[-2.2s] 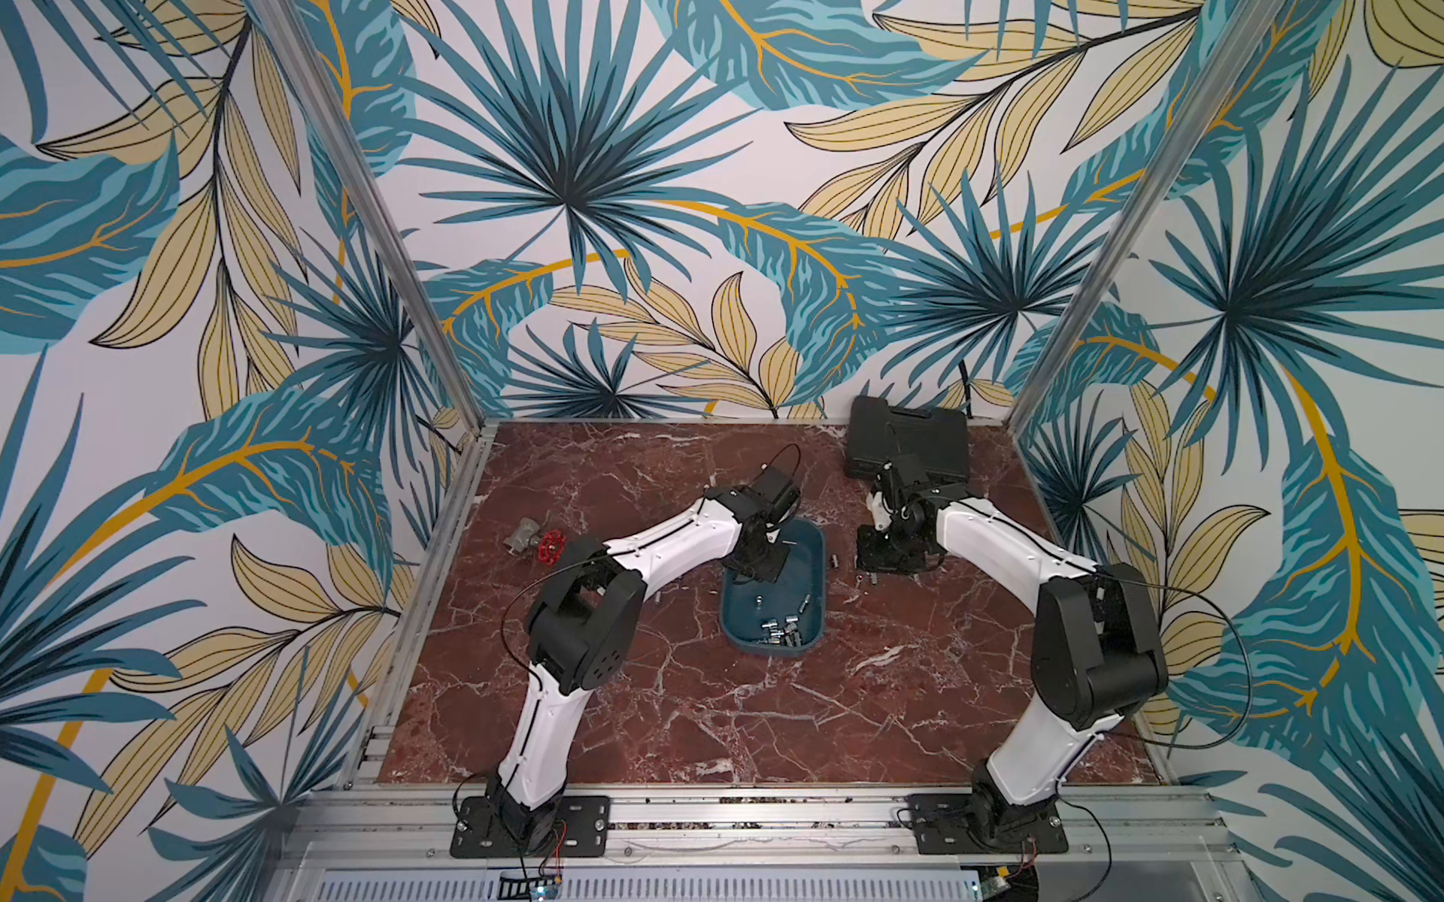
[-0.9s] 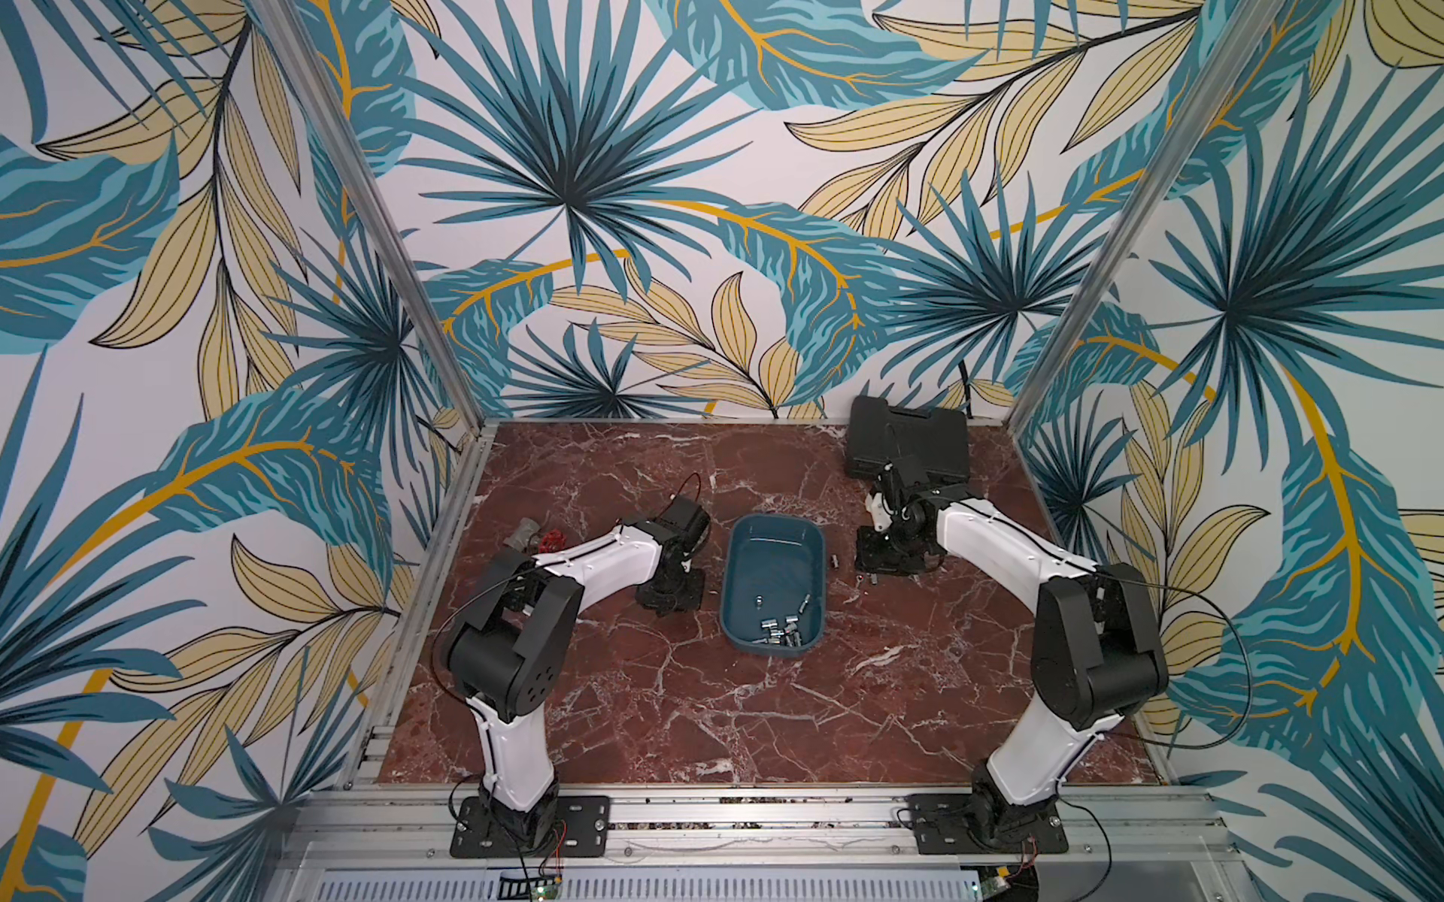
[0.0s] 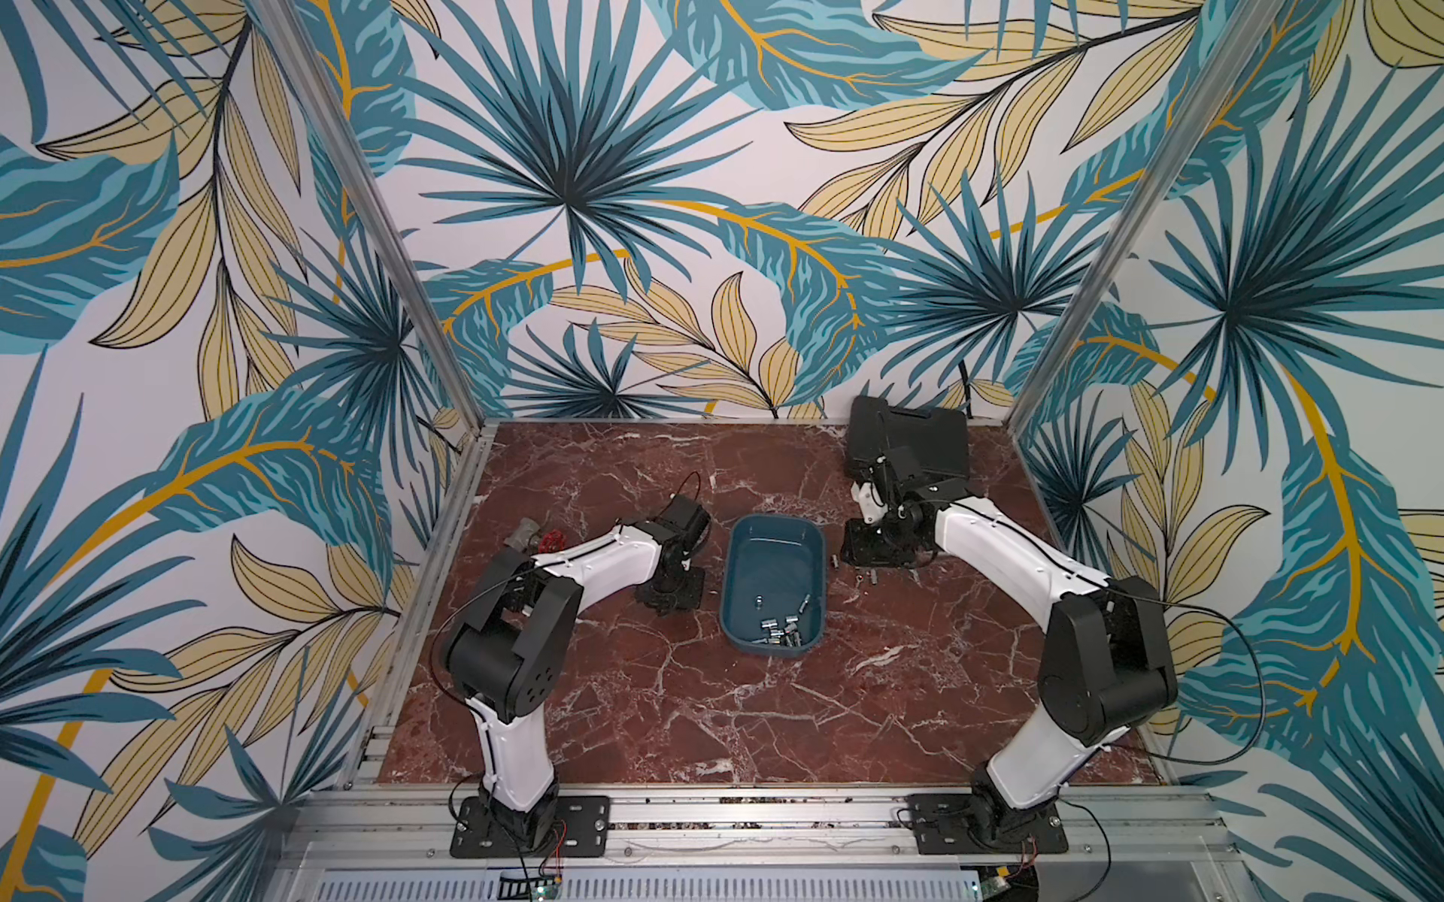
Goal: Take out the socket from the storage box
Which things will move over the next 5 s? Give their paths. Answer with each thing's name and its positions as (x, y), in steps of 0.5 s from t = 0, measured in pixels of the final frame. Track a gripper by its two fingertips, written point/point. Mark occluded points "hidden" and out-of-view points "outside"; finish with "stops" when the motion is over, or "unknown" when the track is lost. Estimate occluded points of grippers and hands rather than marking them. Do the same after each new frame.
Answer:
left gripper: (666, 604)/(677, 604) (664, 603)/(677, 604) (663, 602)/(677, 604) (665, 602)/(678, 604) (671, 604)/(684, 606) (674, 613)/(688, 617) (670, 617)/(684, 621) (668, 644)/(684, 648) stops
right gripper: (860, 564)/(873, 564) (846, 565)/(859, 564) (828, 569)/(841, 567) (798, 582)/(811, 580) (794, 584)/(808, 582) (794, 584)/(808, 582) (782, 594)/(796, 591) stops

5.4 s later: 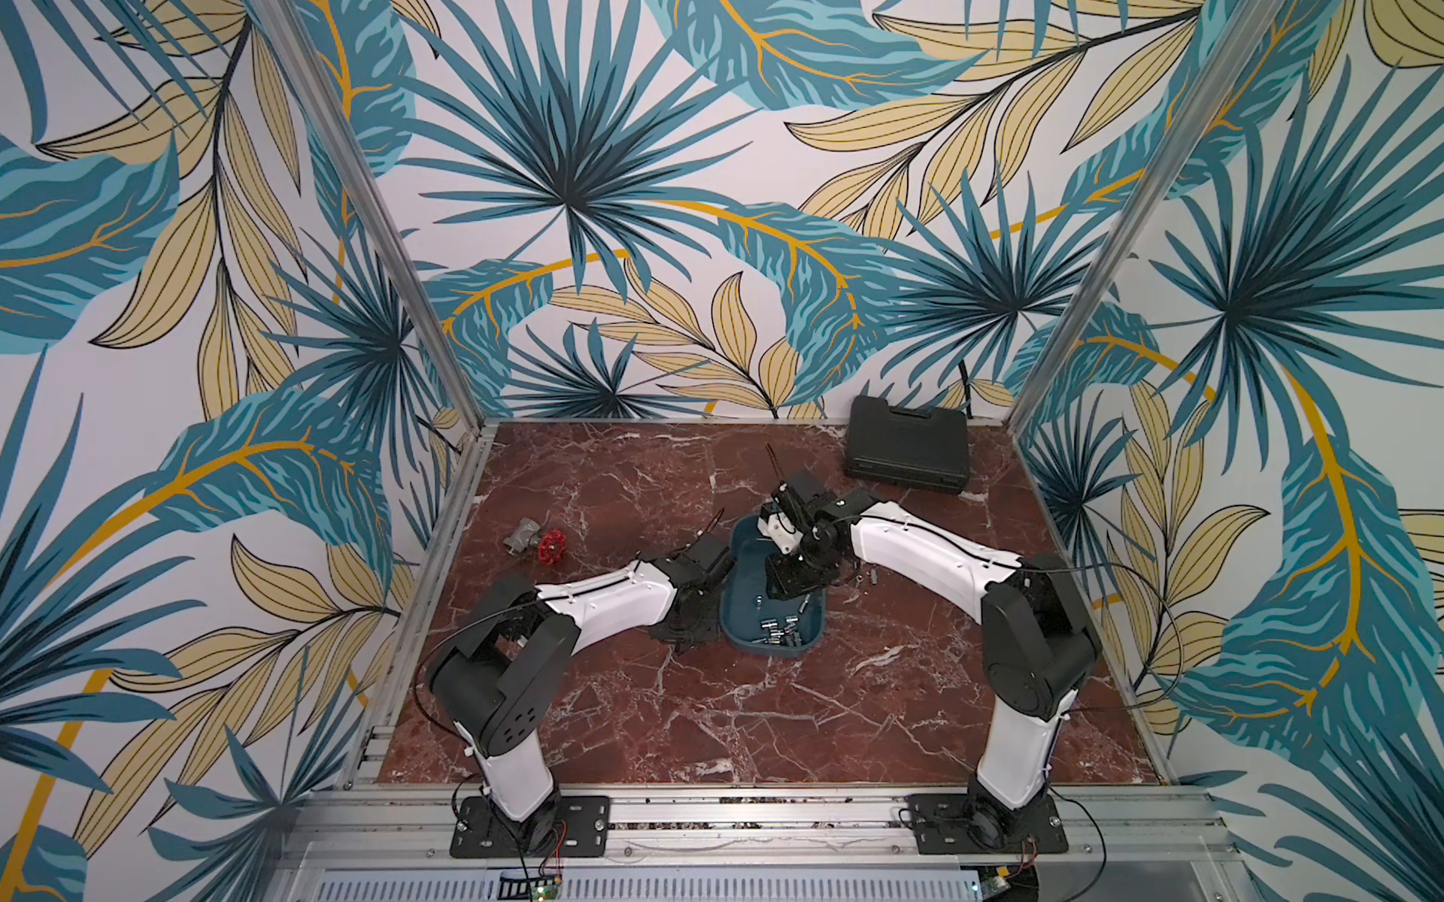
left gripper: (677, 645)/(688, 649) (676, 651)/(686, 655) (675, 657)/(685, 660) (672, 654)/(681, 658) (666, 614)/(675, 617) (666, 603)/(675, 606) (664, 600)/(674, 602) (661, 596)/(671, 598) stops

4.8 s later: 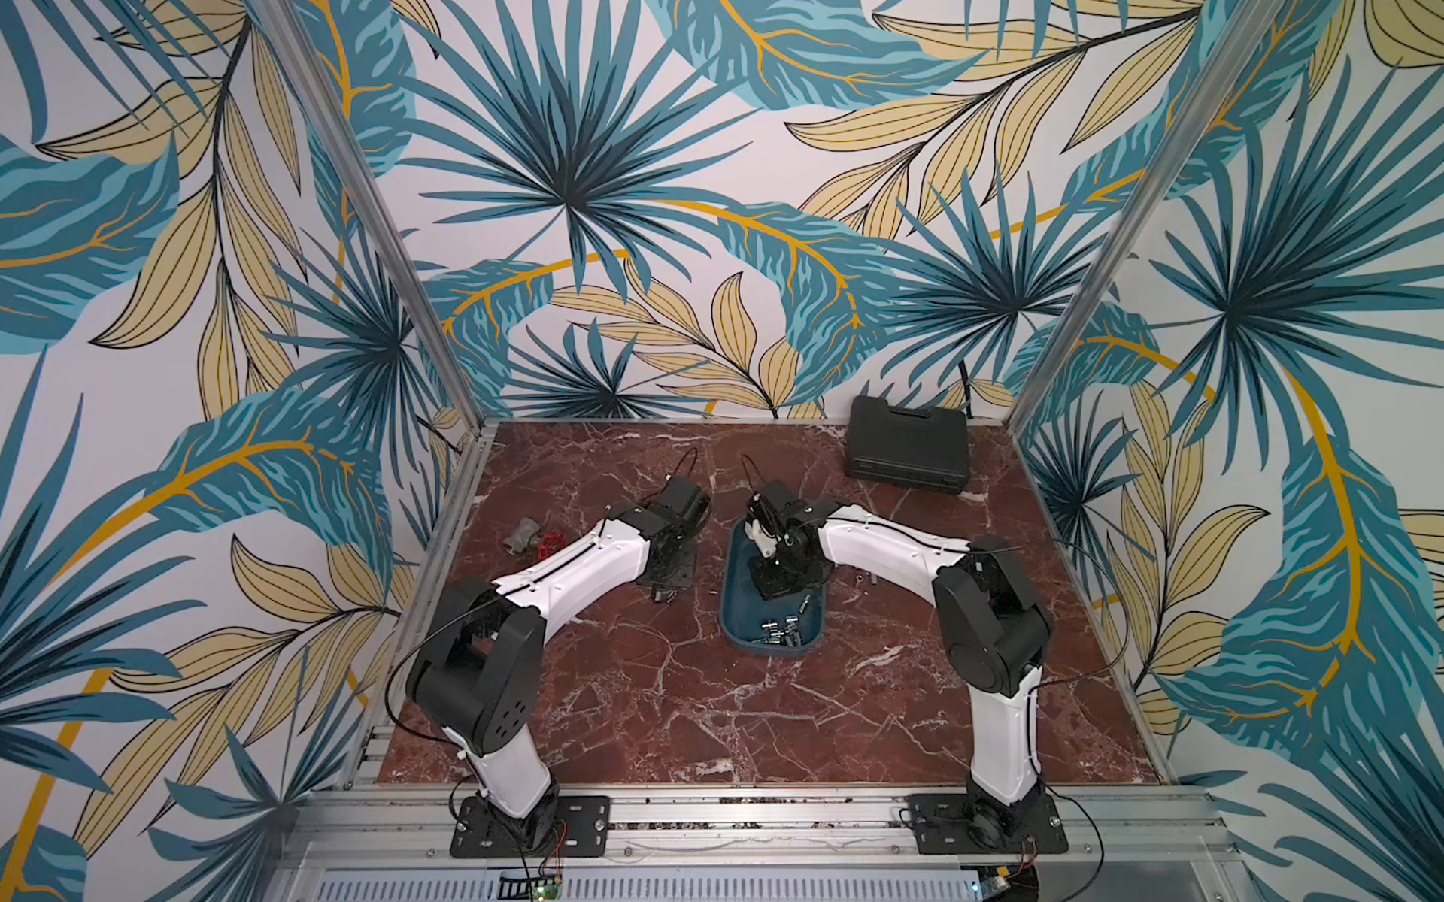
left gripper: (657, 591)/(668, 593) (657, 591)/(668, 593) (657, 591)/(668, 593) (657, 591)/(668, 593) (685, 578)/(698, 581) (738, 580)/(752, 585) (776, 599)/(789, 602) (790, 604)/(802, 607) (784, 604)/(793, 606) (723, 604)/(732, 606) (662, 604)/(671, 605)
right gripper: (767, 595)/(776, 593) (832, 567)/(842, 567) (847, 573)/(856, 571) (848, 580)/(857, 577) (850, 565)/(861, 564) (853, 551)/(867, 551) stops

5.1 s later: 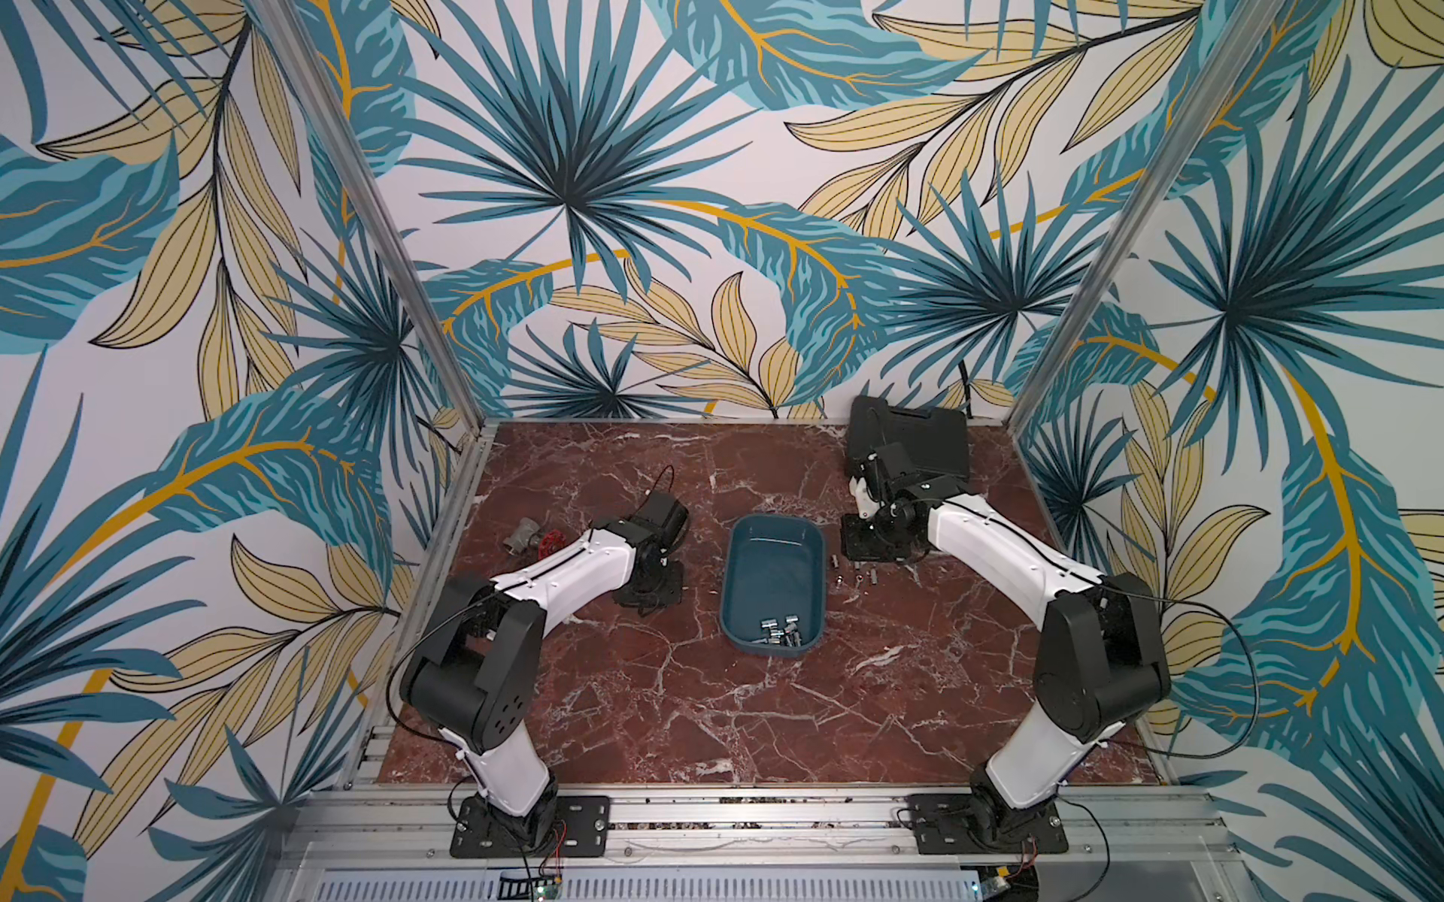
right gripper: (860, 559)/(873, 559) (860, 561)/(873, 561) (860, 561)/(873, 561) (860, 561)/(873, 561) (860, 561)/(873, 561) (852, 563)/(868, 563) (834, 571)/(851, 569) (822, 585)/(842, 584) (813, 603)/(832, 603) (812, 610)/(823, 610) (810, 611)/(819, 611)

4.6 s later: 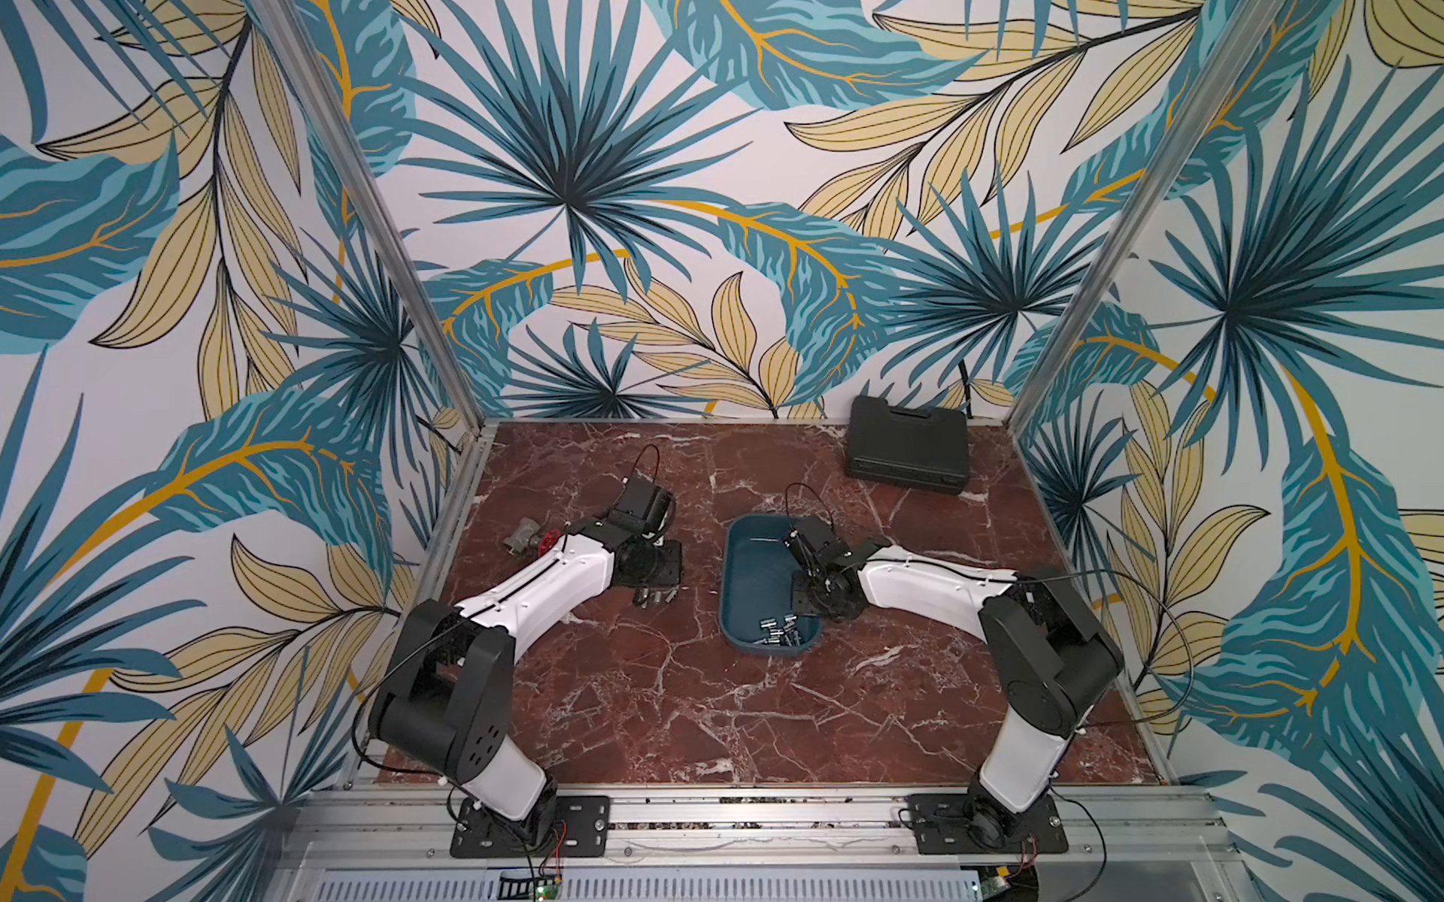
small metal socket: (769, 625) (754, 613) (748, 594) (742, 575) (738, 562) (738, 563) (738, 559) (738, 559) hidden hidden hidden
right gripper: (812, 611)/(821, 611) (810, 611)/(819, 611) (808, 610)/(817, 610) (807, 609)/(816, 609) (805, 610)/(817, 610) (788, 600)/(803, 599) (763, 584)/(776, 582) (751, 594)/(765, 592) (746, 595)/(759, 592) (739, 591)/(753, 589) (736, 594)/(746, 592)

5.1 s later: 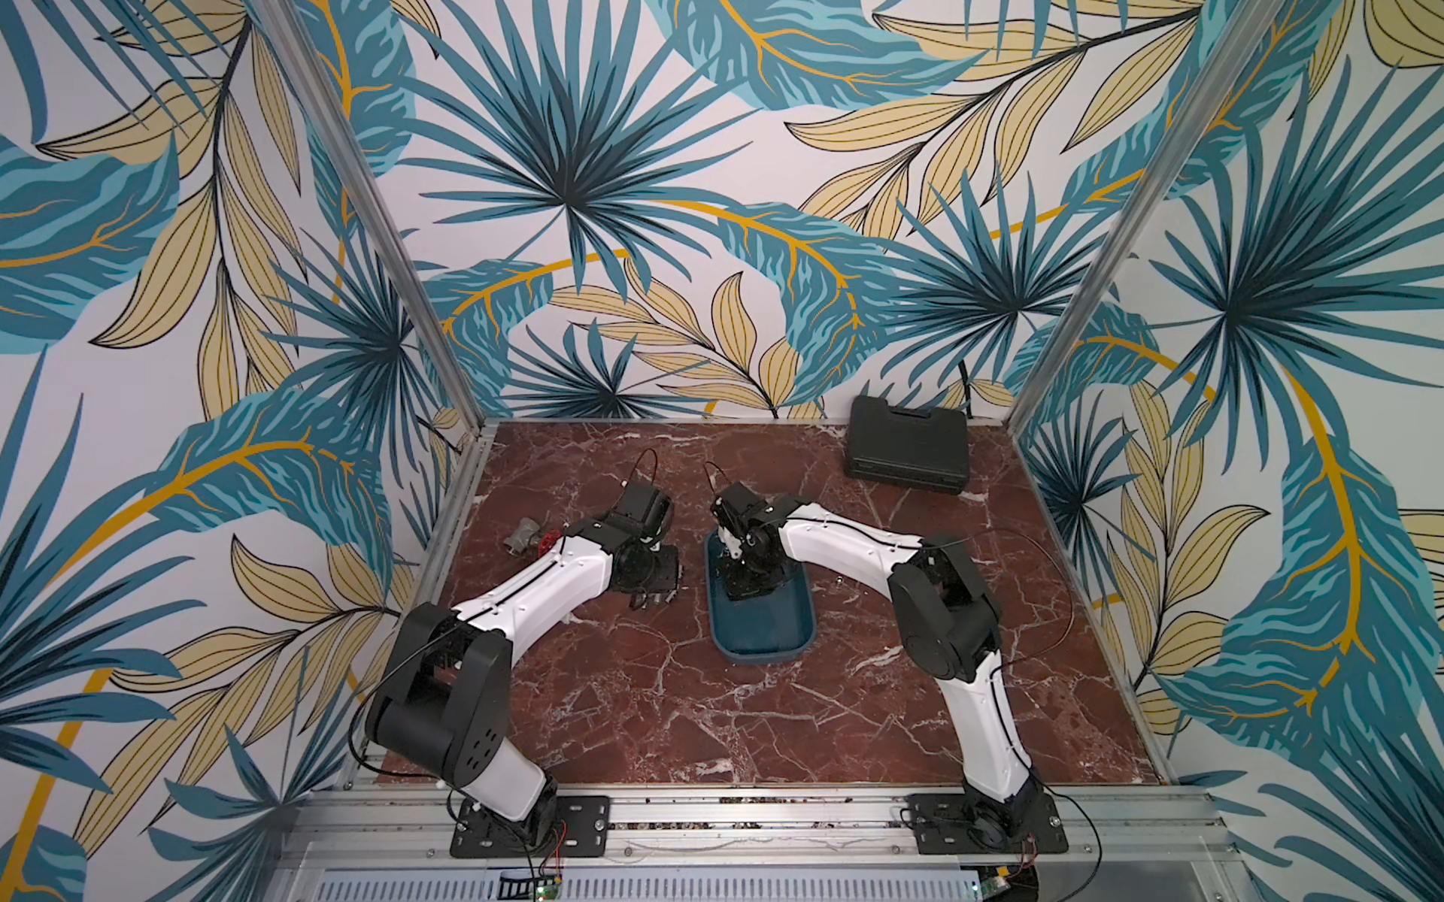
small metal socket: hidden hidden hidden hidden hidden hidden (855, 609) (856, 621) (858, 640) (860, 656) hidden
right gripper: (736, 595)/(745, 593) (745, 578)/(754, 576) (815, 571)/(824, 571) (840, 580)/(849, 580) (850, 592)/(859, 592) (857, 602)/(867, 602) (857, 602)/(868, 602) (861, 610)/(874, 610) (857, 627)/(871, 627) (860, 656)/(875, 657) (869, 701)/(884, 704)

